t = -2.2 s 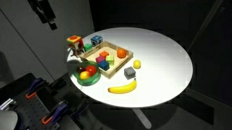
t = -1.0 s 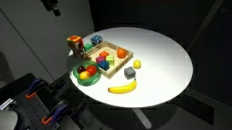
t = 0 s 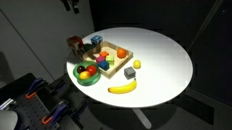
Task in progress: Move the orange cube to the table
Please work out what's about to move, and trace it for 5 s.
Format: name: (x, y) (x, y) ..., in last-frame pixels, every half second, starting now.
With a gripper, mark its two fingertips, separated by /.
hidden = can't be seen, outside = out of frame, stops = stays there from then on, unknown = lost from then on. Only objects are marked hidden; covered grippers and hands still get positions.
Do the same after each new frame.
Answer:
gripper: (77, 14)/(69, 11) (86, 16)/(77, 14) (88, 16)/(79, 13) (90, 20)/(81, 17) (97, 29)/(88, 26) (102, 37)/(94, 33) (106, 44)/(98, 40) (109, 50)/(101, 46) (110, 49)/(101, 46) (109, 51)/(101, 47) (110, 52)/(102, 49)

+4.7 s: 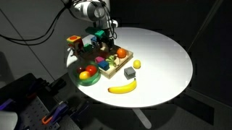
orange cube: (104, 55) (104, 55) (104, 55) (104, 55) (104, 55) (104, 55) (103, 55) (103, 53) (107, 50) (113, 52) (118, 58)
gripper: (110, 52)/(102, 48) (111, 53)/(102, 49) (111, 54)/(103, 50) (111, 55)/(103, 52) (111, 56)/(102, 53) (109, 58)/(100, 55) (105, 56)/(100, 54) (104, 53)/(100, 51) (108, 50)/(104, 48) (114, 53)/(110, 50) (119, 59)/(115, 56)

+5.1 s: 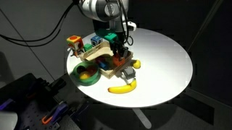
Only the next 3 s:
orange cube: (119, 60) (119, 69) (119, 78) (121, 80) stops
gripper: (120, 61)/(116, 58) (121, 70)/(116, 66) (122, 75)/(115, 70) (123, 74)/(113, 67) (121, 67)/(110, 61) (113, 59)/(102, 53) (102, 54)/(92, 48)

